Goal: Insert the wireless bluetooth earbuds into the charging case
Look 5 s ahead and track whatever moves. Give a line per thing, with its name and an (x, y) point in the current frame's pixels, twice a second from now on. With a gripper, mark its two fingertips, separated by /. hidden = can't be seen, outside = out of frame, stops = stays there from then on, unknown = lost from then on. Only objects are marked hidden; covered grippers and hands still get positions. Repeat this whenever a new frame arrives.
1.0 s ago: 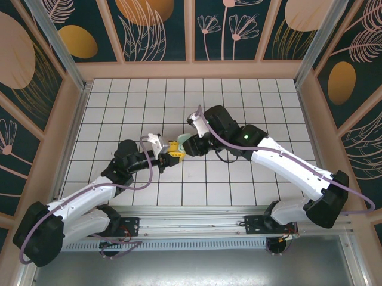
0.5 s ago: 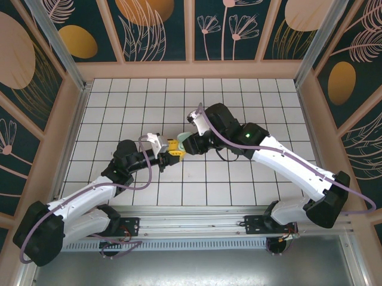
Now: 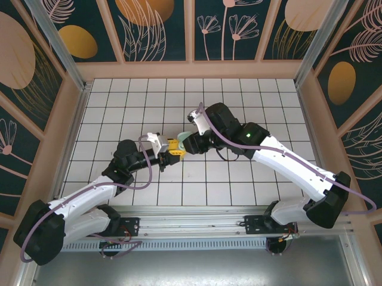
mint green earbud charging case: (186, 141) (186, 141) (187, 144) (189, 143) (189, 141) (189, 139) (190, 138) (194, 141) (195, 143) (197, 143) (199, 144)
robot's left gripper: (183, 145)/(185, 150) (183, 145)/(185, 150) (184, 147)/(186, 152) (185, 146)/(187, 151) (188, 144)/(189, 148) (187, 140)/(188, 145) (186, 138)/(187, 143) (168, 130)/(182, 145) (155, 136)/(173, 148) (153, 137)/(171, 148) (149, 132)/(169, 142)
robot's right gripper: (185, 144)/(191, 140) (185, 141)/(192, 138) (185, 134)/(192, 130) (189, 124)/(191, 123) (196, 140)/(203, 138) (194, 138)/(200, 139) (193, 136)/(195, 137) (200, 131)/(202, 133) (199, 141)/(201, 143) (198, 141)/(202, 143) (201, 133)/(216, 139)

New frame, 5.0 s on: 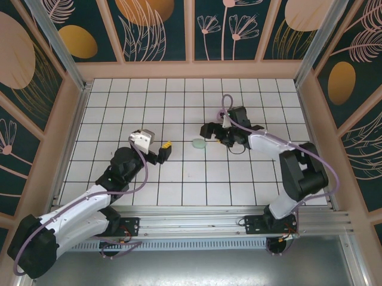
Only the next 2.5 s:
robot's left gripper: (148, 131)/(169, 141) (123, 122)/(145, 122) (109, 125)/(131, 122) (101, 134)/(123, 130) (103, 131)/(125, 129) (104, 131)/(125, 129)
robot's right gripper: (202, 133)/(217, 139) (243, 121)/(263, 125) (265, 134)/(286, 140) (262, 132)/(282, 137) (258, 129)/(278, 132) (258, 129)/(278, 132)

